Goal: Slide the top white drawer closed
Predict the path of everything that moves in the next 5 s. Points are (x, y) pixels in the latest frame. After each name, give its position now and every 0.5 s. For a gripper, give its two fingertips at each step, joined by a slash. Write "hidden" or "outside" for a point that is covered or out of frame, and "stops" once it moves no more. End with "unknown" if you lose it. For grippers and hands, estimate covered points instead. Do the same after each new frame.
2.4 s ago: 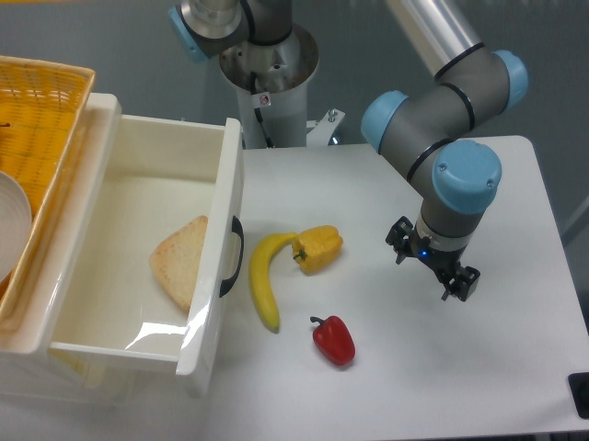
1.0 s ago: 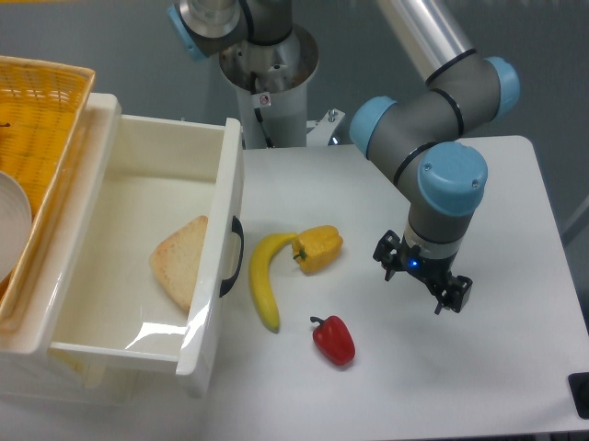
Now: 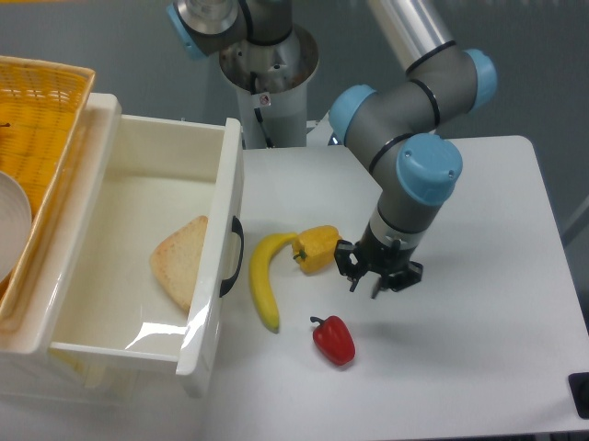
white drawer with black handle: (152, 248) (152, 248) (152, 248) (152, 248) (152, 248) (152, 248) (150, 248) (146, 248) (141, 247) (134, 247) (128, 246)
slice of bread: (183, 262) (183, 262) (183, 262) (183, 262) (183, 262) (183, 262) (181, 261) (175, 260) (166, 259) (153, 258) (141, 257)
gripper: (374, 295)/(355, 289) (326, 274)/(323, 273) (294, 268)/(291, 267) (270, 268)/(267, 267) (261, 260)/(258, 259) (253, 257)/(250, 256) (245, 252)/(242, 251) (241, 248)/(238, 247) (229, 247)/(225, 245) (216, 246)/(213, 244) (206, 244)/(202, 242)

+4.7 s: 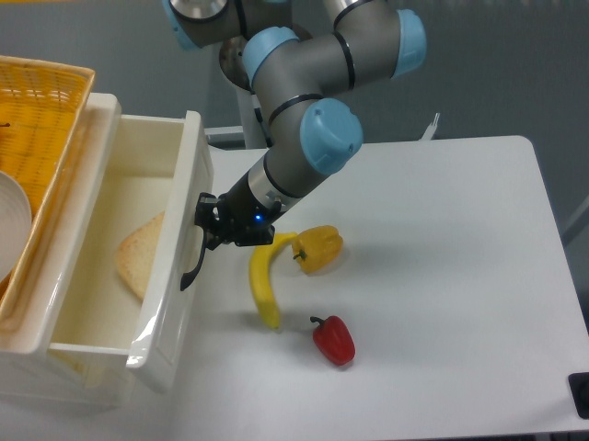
white drawer with black handle: (132, 246) (126, 245) (121, 245) (116, 244) (111, 243) (108, 243) (102, 242) (97, 241) stops
slice of bread: (148, 257) (138, 256) (128, 255) (120, 255) hidden hidden hidden hidden hidden hidden hidden
gripper: (210, 245)/(206, 243) (201, 244)/(197, 242) (193, 243)/(189, 241) (180, 242)/(175, 240) (171, 242)/(166, 239) (159, 245)/(153, 242) (152, 244)/(146, 241) (146, 245)/(140, 242) (145, 245)/(140, 242) (173, 251)/(167, 248) (259, 267)/(250, 265)

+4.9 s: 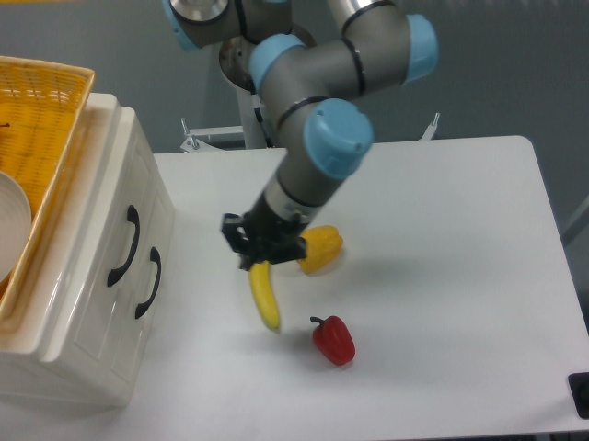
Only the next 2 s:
gripper: (249, 265)/(240, 263) (342, 275)/(328, 270) (403, 279)/(387, 272) (474, 265)/(429, 237) (504, 266)/(462, 235)

